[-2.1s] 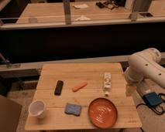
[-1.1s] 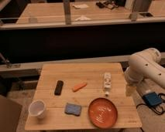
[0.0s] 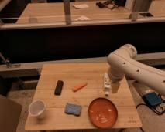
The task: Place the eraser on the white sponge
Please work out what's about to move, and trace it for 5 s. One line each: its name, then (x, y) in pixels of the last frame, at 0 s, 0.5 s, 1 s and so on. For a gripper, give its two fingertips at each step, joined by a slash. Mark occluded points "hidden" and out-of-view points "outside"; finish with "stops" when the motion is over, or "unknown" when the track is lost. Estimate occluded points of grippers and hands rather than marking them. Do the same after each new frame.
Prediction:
robot's right gripper: (113, 92)/(108, 74) (102, 89)/(96, 72) (98, 88)/(91, 71) (91, 86)/(83, 70) (85, 84)/(77, 69) (82, 84)/(72, 69) (77, 84)/(67, 70) (75, 84)/(64, 71) (71, 85)/(60, 73) (68, 86)/(57, 76) (66, 88)/(54, 78)

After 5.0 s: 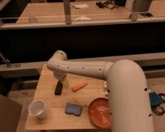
robot's right gripper: (66, 88)/(54, 78) (66, 88)/(53, 79) (65, 88)/(53, 80) (66, 88)/(53, 80) (66, 88)/(53, 81) (66, 88)/(53, 81) (67, 89)/(54, 82) (67, 90)/(54, 82) (67, 90)/(54, 83) (64, 90)/(57, 86) (62, 88)/(61, 88)

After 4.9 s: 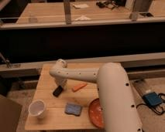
black eraser: (59, 91) (60, 91) (63, 91) (65, 92) (67, 93) (69, 96) (71, 98) (71, 100) (71, 102) stops
robot's right gripper: (62, 89)/(60, 88) (63, 87)/(62, 87) (66, 87)/(65, 87) (66, 88)/(65, 88) (68, 90)/(67, 89) (71, 92)/(70, 92) (72, 94)/(71, 94) (72, 96)/(71, 96) (72, 98)/(71, 97) (73, 98)/(72, 98) (73, 99)/(72, 98)

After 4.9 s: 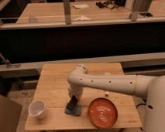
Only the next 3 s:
black eraser: (72, 103) (73, 103) (74, 103) (74, 103) (75, 104) (75, 105) (75, 106)
robot's right gripper: (73, 99)/(72, 98) (74, 99)/(72, 98) (76, 100)/(71, 98) (77, 101)/(71, 98) (77, 101)/(72, 99) stops

